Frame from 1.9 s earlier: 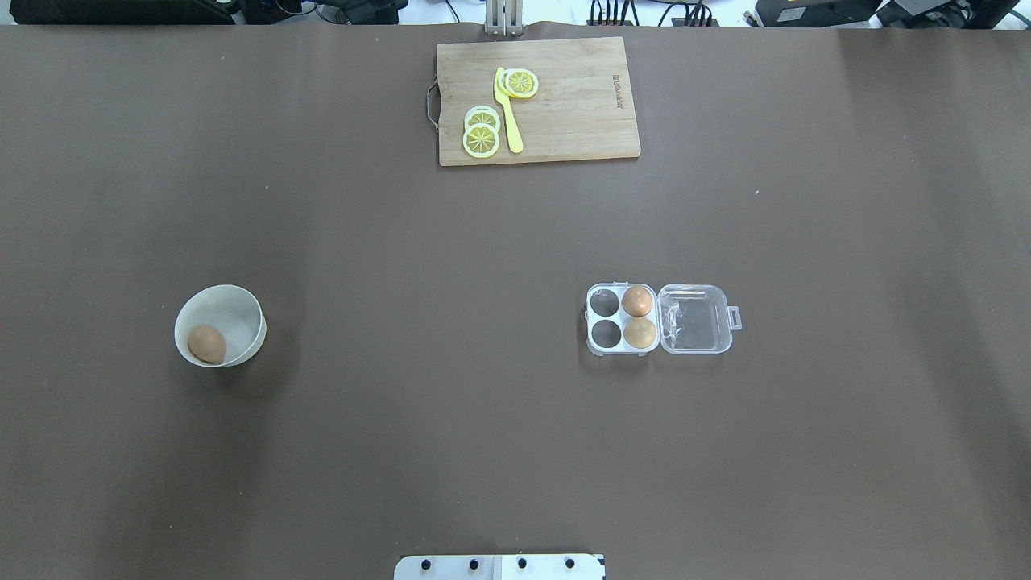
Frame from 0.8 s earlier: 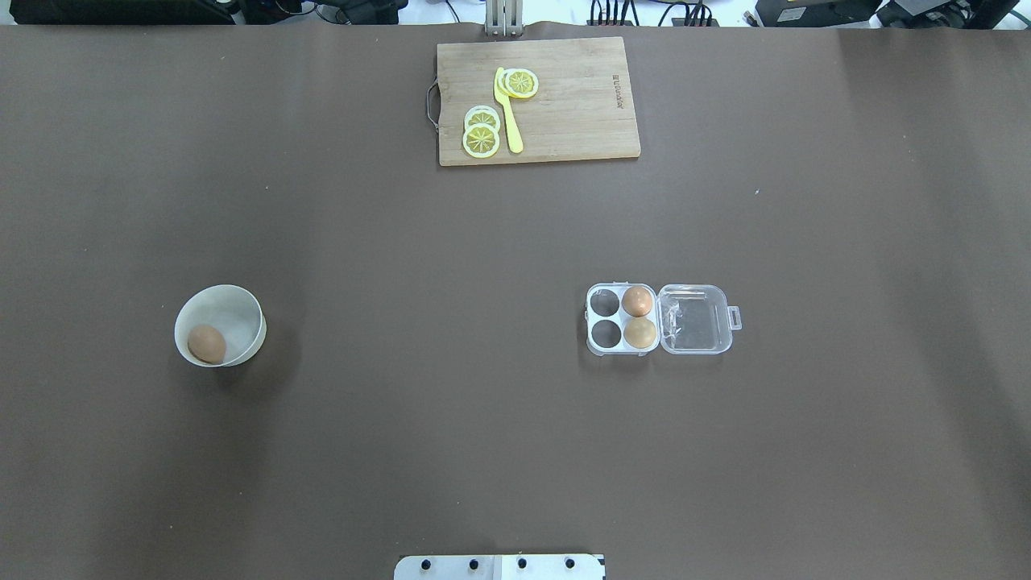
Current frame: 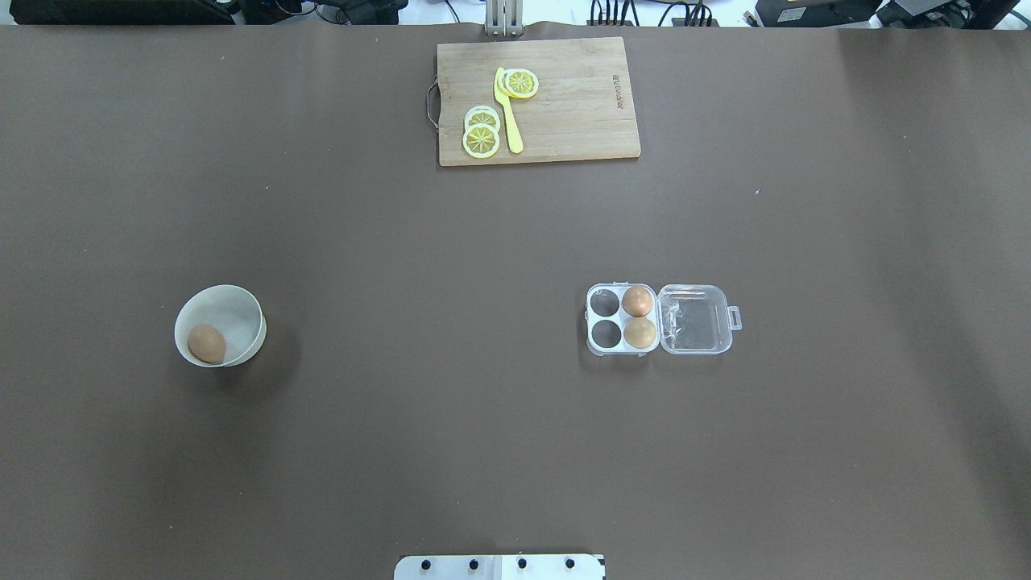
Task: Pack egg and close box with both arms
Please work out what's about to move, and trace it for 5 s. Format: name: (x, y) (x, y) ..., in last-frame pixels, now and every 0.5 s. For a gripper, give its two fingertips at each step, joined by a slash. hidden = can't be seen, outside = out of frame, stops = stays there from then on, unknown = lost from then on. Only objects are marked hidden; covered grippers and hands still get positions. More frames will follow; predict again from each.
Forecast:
robot's left gripper: outside outside outside outside outside/(44, 201) (86, 276)/(146, 262) (134, 310)/(195, 295) (148, 309)/(208, 294) (171, 300)/(229, 284) (187, 308)/(245, 293) (198, 321)/(250, 308)
robot's right gripper: outside outside outside outside (962, 222)/(1027, 223) (942, 227)/(1006, 227) stops

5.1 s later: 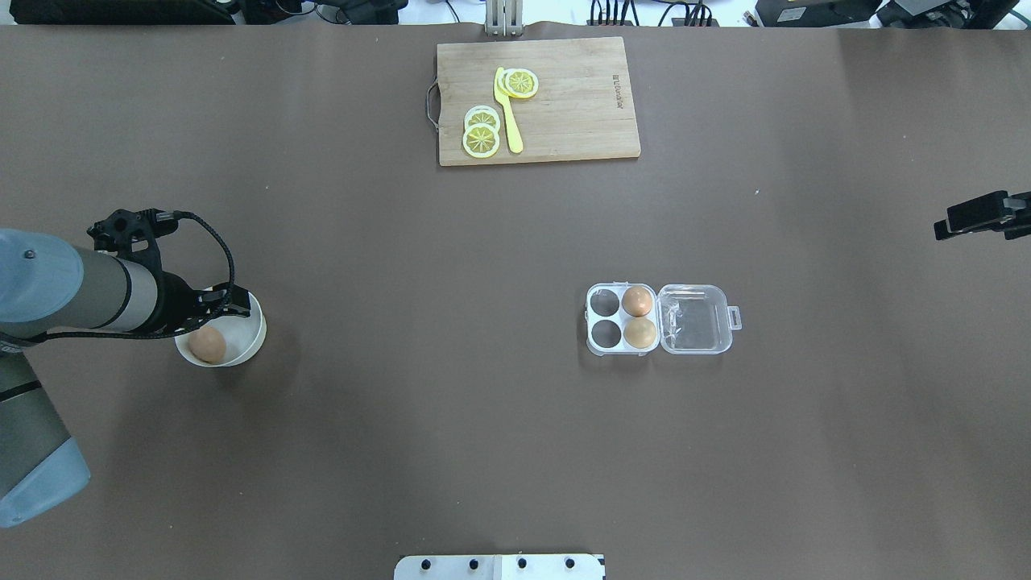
brown egg: (206, 343) (206, 343) (206, 343) (206, 343) (206, 343) (208, 344) (209, 346) (213, 346) (223, 346) stops
robot's left gripper: (200, 322)/(250, 310) (203, 328)/(245, 318) (194, 332)/(239, 321) (188, 336)/(234, 325) (191, 336)/(237, 325) (194, 340)/(239, 329) (198, 341)/(243, 330) (206, 337)/(249, 327) (209, 341)/(252, 332) (214, 344)/(256, 338) (223, 342)/(252, 339)

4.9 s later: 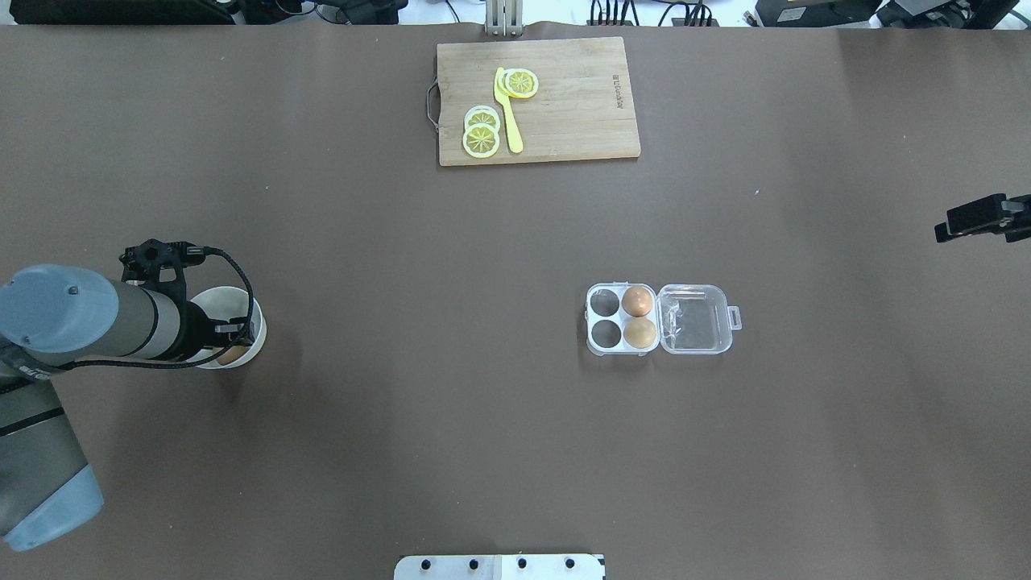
brown egg: (227, 343) (227, 337) (227, 331) (229, 311) (319, 286) (443, 266) (520, 266) (557, 285) (593, 304) (611, 313) (616, 310)
robot's left gripper: (222, 343)/(253, 339) (223, 341)/(253, 339) (223, 336)/(252, 333) (223, 294)/(253, 295) (325, 242)/(354, 245) (448, 241)/(474, 248) (528, 252)/(550, 268) (589, 277)/(609, 299) (609, 295)/(627, 320) (606, 298)/(623, 323) (615, 296)/(632, 322)
robot's right gripper: (940, 235)/(1005, 234) (940, 235)/(1004, 234) (939, 235)/(1004, 234) (933, 234)/(997, 232) (931, 235)/(994, 233) (930, 235)/(993, 233) (927, 241)/(990, 243) (911, 257)/(972, 270) (865, 265)/(926, 280) (817, 254)/(881, 267) (805, 257)/(869, 269)

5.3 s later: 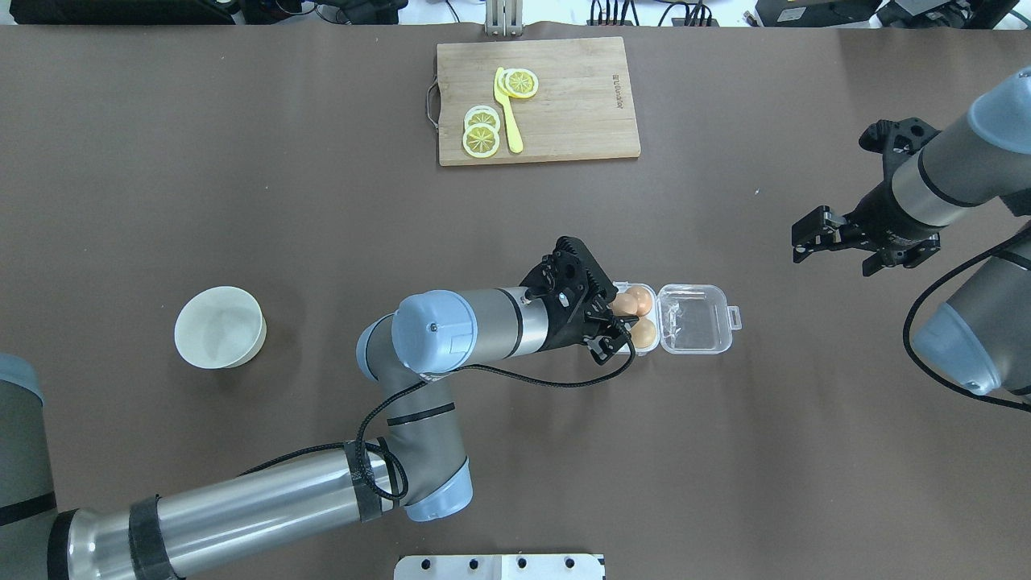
brown egg: (622, 306) (617, 311) (619, 323) (621, 328) hidden hidden (607, 333) stops
robot's left gripper: (618, 292)/(636, 318) (614, 298)/(632, 323) (616, 309)/(633, 334) (620, 313)/(637, 339) (618, 305)/(644, 344) (608, 281)/(645, 329) (587, 264)/(629, 300) (575, 290)/(591, 292) (574, 310)/(574, 310) (576, 330)/(576, 330) (583, 326)/(583, 326)
robot's right gripper: (798, 258)/(862, 270) (792, 260)/(856, 272) (790, 262)/(854, 273) (790, 262)/(854, 273) (787, 261)/(851, 272) (783, 258)/(847, 269) (779, 254)/(842, 264) (776, 250)/(839, 262) (763, 241)/(820, 257) (760, 250)/(810, 269) (751, 267)/(796, 287)

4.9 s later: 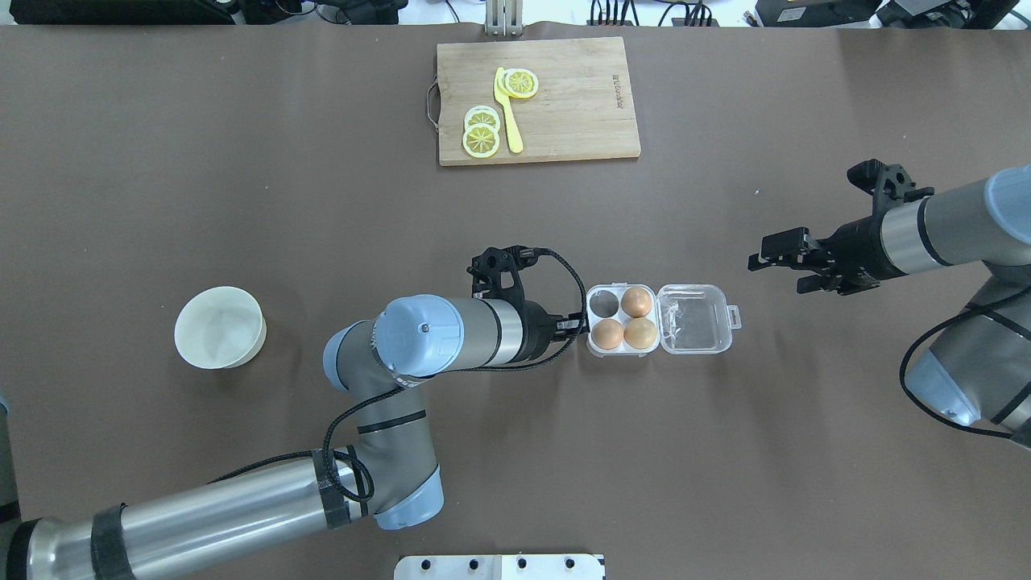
robot's right gripper: (752, 264)/(797, 284) (745, 277)/(788, 299) (735, 286)/(774, 307) (735, 296)/(761, 308) (729, 303)/(750, 313) (728, 310)/(746, 318) stops

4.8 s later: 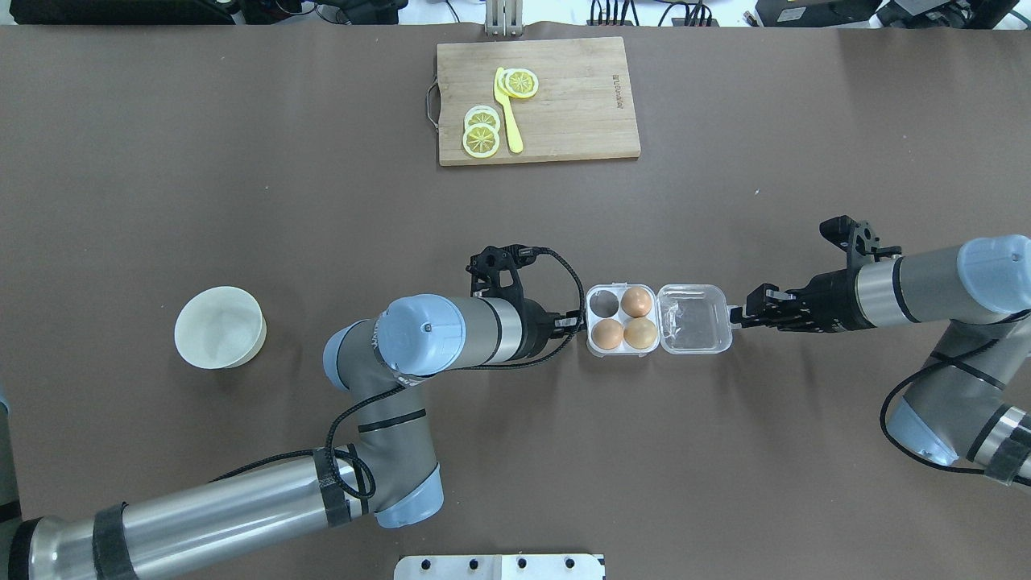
clear plastic egg box: (660, 319) (660, 319) (659, 316) (656, 316) (654, 314) (654, 313) (652, 313) (647, 313) (640, 312) (626, 310) (623, 314)
robot's right gripper: (732, 315)/(741, 319) (731, 316)/(736, 319) (733, 317)/(733, 318) (728, 316)/(729, 316) (724, 312)/(725, 313) (725, 305)/(726, 305) (721, 299)/(722, 300) (708, 296)/(709, 296) (680, 288)/(681, 289) (644, 283)/(645, 284) (609, 291)/(610, 291)

